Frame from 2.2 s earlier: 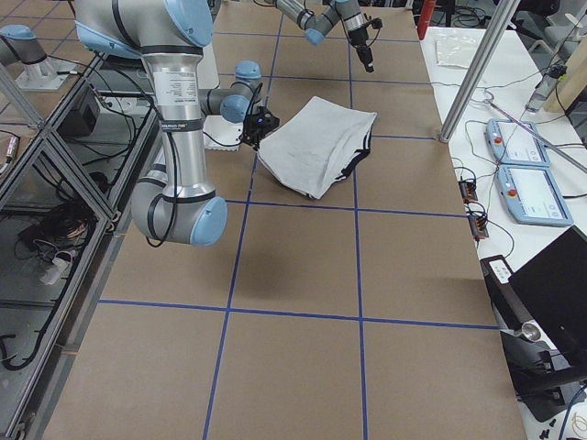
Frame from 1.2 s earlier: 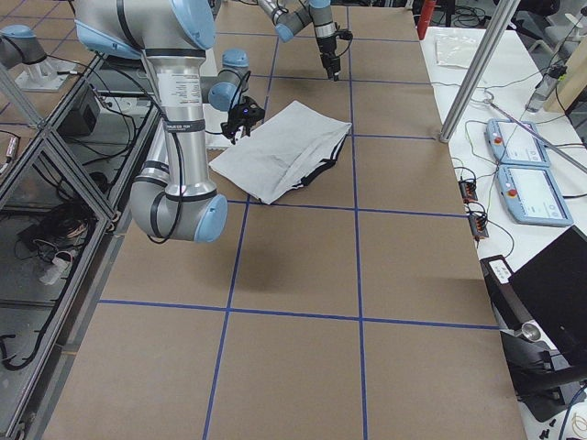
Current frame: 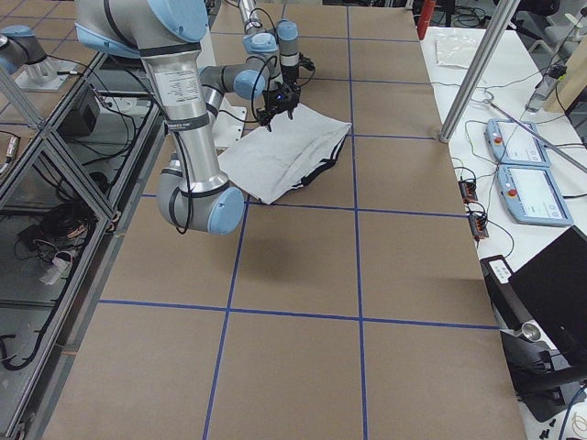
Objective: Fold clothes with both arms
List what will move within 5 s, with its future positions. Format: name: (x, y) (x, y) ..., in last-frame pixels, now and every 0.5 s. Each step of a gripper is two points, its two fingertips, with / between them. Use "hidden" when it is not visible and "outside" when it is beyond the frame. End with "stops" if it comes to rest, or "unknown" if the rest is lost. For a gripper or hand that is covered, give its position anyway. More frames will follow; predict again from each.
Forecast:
light grey shirt with black trim: (281, 152) (294, 144) (307, 136) (325, 130) (338, 128) stops
robot's left gripper: (292, 103)/(295, 106) (306, 99)/(306, 99) (340, 91)/(340, 91) (380, 93)/(380, 93) (387, 93)/(390, 94) (367, 78)/(371, 80) (361, 73)/(365, 74) stops
robot's right gripper: (290, 120)/(271, 131) (290, 119)/(271, 131) (290, 119)/(270, 130) (289, 119)/(270, 130) (294, 119)/(276, 130) (308, 126)/(298, 140) (325, 128)/(326, 140) (333, 135)/(337, 144) (334, 140)/(339, 148) stops

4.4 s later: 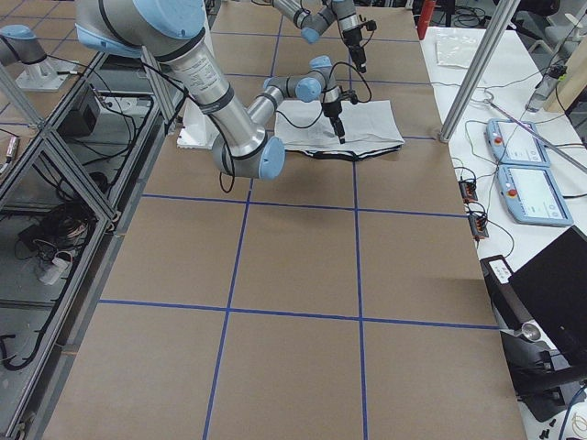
robot's right gripper: (337, 136)/(343, 144) (338, 138)/(343, 147) (340, 146)/(346, 155) (345, 152)/(352, 162) (332, 134)/(330, 147) (304, 127)/(291, 140) (292, 128)/(274, 138) (284, 131)/(267, 140) (286, 134)/(269, 142) (287, 135)/(271, 143) (283, 140)/(280, 142)

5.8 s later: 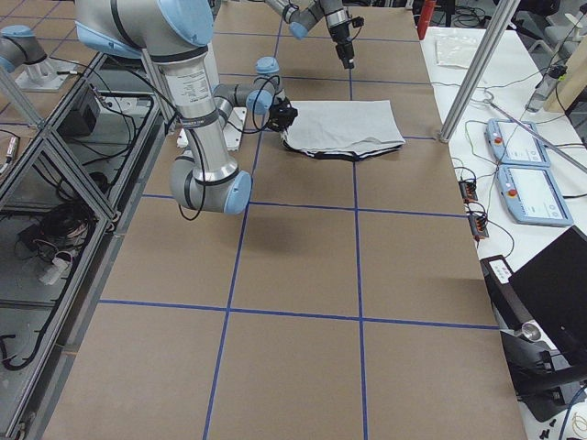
light grey shirt with black trim: (340, 128) (339, 128) (338, 128) (338, 128) (338, 128) (338, 128) (335, 128) (330, 128) (325, 127) stops
robot's left gripper: (342, 71)/(347, 71) (303, 85)/(309, 86) (284, 98)/(290, 99) (278, 101)/(282, 103) (276, 102)/(281, 103) (275, 102)/(280, 104) (277, 103)/(278, 103) (275, 96)/(276, 96) (270, 78)/(270, 78) (277, 71)/(277, 71) (310, 75)/(310, 75)
robot's right gripper: (285, 135)/(284, 136) (282, 136)/(281, 137) (281, 136)/(280, 137) (281, 136)/(280, 137) (281, 136)/(280, 136) (281, 136)/(280, 136) (281, 136)/(280, 136) (280, 135)/(279, 136) (266, 123)/(265, 123) (279, 114)/(278, 115) (312, 113)/(311, 114)

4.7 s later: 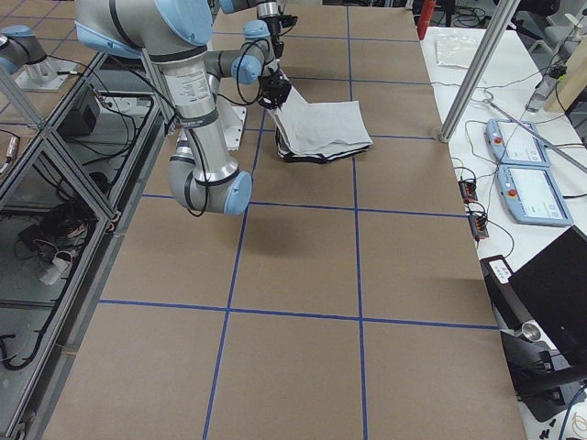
light grey shirt with black trim: (317, 126) (325, 128) (332, 130) (340, 131) stops
robot's left gripper: (289, 74)/(289, 74) (321, 75)/(321, 75) (340, 80)/(340, 80) (357, 85)/(359, 85) (367, 74)/(373, 77) (367, 65)/(369, 69) (358, 39)/(353, 46) (348, 10)/(338, 18) outside/(333, 3) outside/(330, 4) outside
robot's right gripper: (292, 113)/(291, 113) (322, 114)/(321, 115) (347, 117)/(346, 118) (367, 122)/(364, 124) (394, 126)/(383, 139) (396, 158)/(388, 176) (389, 203)/(387, 226) (372, 252)/(373, 282) (360, 267)/(362, 298) (355, 264)/(357, 295) (342, 248)/(346, 277)

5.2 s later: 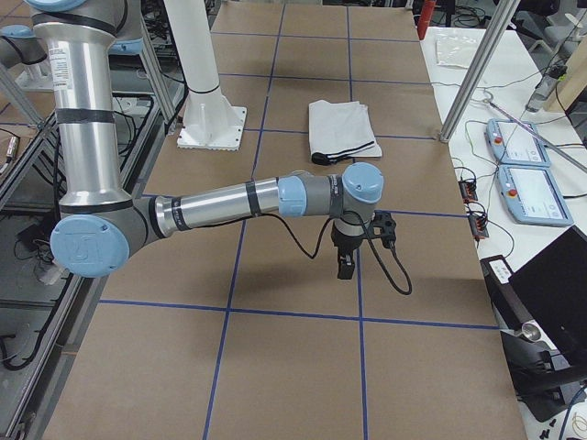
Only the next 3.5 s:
robot's right gripper: (337, 247)/(340, 276) (327, 252)/(329, 281) (330, 249)/(331, 279) (326, 258)/(326, 289) (327, 263)/(327, 294) (329, 264)/(331, 295) stops

